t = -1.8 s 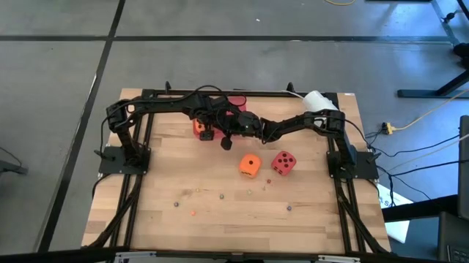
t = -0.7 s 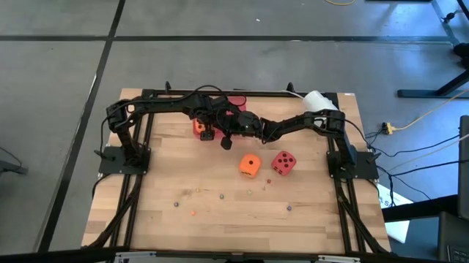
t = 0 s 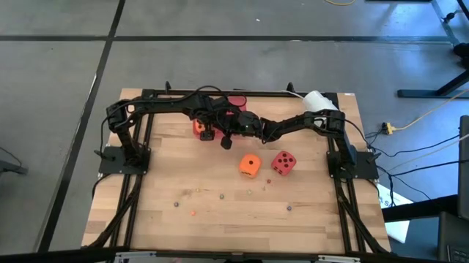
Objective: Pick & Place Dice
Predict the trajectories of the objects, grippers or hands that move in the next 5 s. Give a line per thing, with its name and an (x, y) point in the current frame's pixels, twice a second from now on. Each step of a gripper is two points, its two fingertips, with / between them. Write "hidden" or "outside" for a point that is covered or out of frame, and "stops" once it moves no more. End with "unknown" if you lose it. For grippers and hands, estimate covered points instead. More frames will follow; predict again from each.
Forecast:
robot's left gripper: (214, 118)/(213, 135) (212, 118)/(212, 135) (211, 118)/(212, 135) (213, 118)/(212, 135) (216, 120)/(215, 137) (215, 119)/(216, 136) (214, 113)/(216, 131) (210, 115)/(212, 132) (219, 112)/(222, 129) (229, 116)/(229, 133) (218, 115)/(218, 132)
robot's right gripper: (213, 126)/(214, 124) (213, 126)/(214, 124) (213, 126)/(214, 124) (213, 126)/(214, 124) (214, 124)/(214, 122) (214, 123)/(215, 122) (215, 124)/(215, 123) (219, 123)/(219, 121) (231, 126)/(232, 125) stops

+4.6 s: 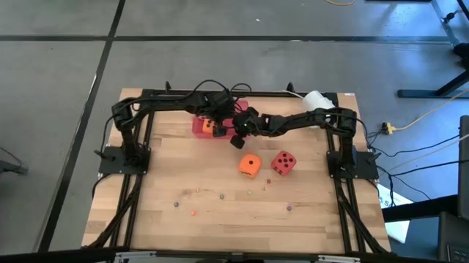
large orange die: (213, 123) (208, 123) (203, 123) stops
robot's left gripper: (229, 117)/(229, 134) (216, 114)/(216, 131) (219, 114)/(220, 131) (205, 102)/(210, 120) (205, 110)/(210, 129) (214, 126)/(219, 144) (227, 135)/(229, 155) (246, 144)/(244, 164) (262, 157)/(254, 174) (262, 161)/(253, 178) (260, 162)/(251, 179)
robot's right gripper: (233, 128)/(234, 126) (234, 127)/(235, 126) (232, 125)/(233, 124) (231, 120)/(232, 119) (249, 124)/(250, 122) (266, 141)/(267, 140) (282, 155)/(282, 154) (289, 156)/(289, 154) stops

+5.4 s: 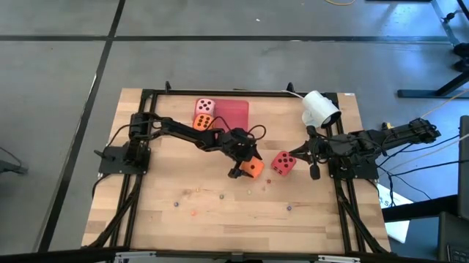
large orange die: (252, 166) (251, 164) (252, 164) (253, 164) (252, 161) (252, 158) (249, 151) (238, 130) (229, 112) stops
robot's left gripper: (262, 161)/(253, 177) (260, 159)/(252, 175) (261, 159)/(253, 175) (262, 159)/(255, 175) (261, 157)/(255, 173) (261, 157)/(255, 172) (257, 140)/(254, 157) (239, 107)/(242, 124) (233, 102)/(237, 117) stops

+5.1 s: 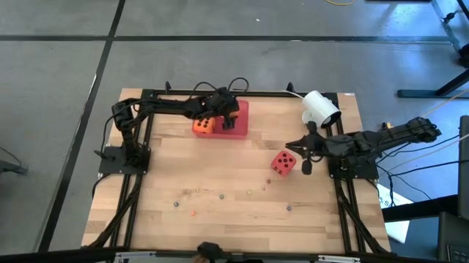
large orange die: (229, 111) (227, 108) (226, 108) (230, 106) (229, 105) (226, 104) stops
robot's left gripper: (234, 99)/(237, 114) (231, 98)/(235, 113) (229, 96)/(233, 112) (230, 97)/(234, 113) (224, 90)/(229, 106) (229, 96)/(234, 113) (222, 101)/(228, 119) (217, 106)/(223, 126) (200, 99)/(208, 119) stops
robot's right gripper: (285, 147)/(286, 145) (283, 148)/(283, 147) (283, 149)/(283, 147) (283, 149)/(283, 147) (283, 148)/(283, 147) (283, 148)/(283, 146) (282, 148)/(283, 146) (281, 143)/(282, 141) (273, 150)/(277, 135) (267, 159)/(269, 140) (277, 172)/(274, 153)

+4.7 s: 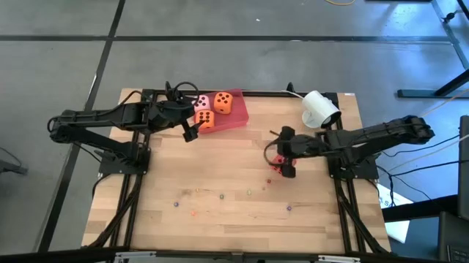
large red die: (284, 163) (284, 163) (284, 163) (284, 163) (283, 163) (283, 164) (283, 164) (281, 163) (267, 153) (242, 130) (225, 114)
robot's right gripper: (270, 165)/(270, 145) (282, 176)/(276, 157) (286, 172)/(277, 155) (286, 171)/(276, 154) (287, 171)/(278, 154) (288, 171)/(279, 155) (289, 172)/(280, 155) (287, 171)/(279, 156) (276, 164)/(269, 148) (241, 131)/(238, 114) (227, 117)/(228, 100)

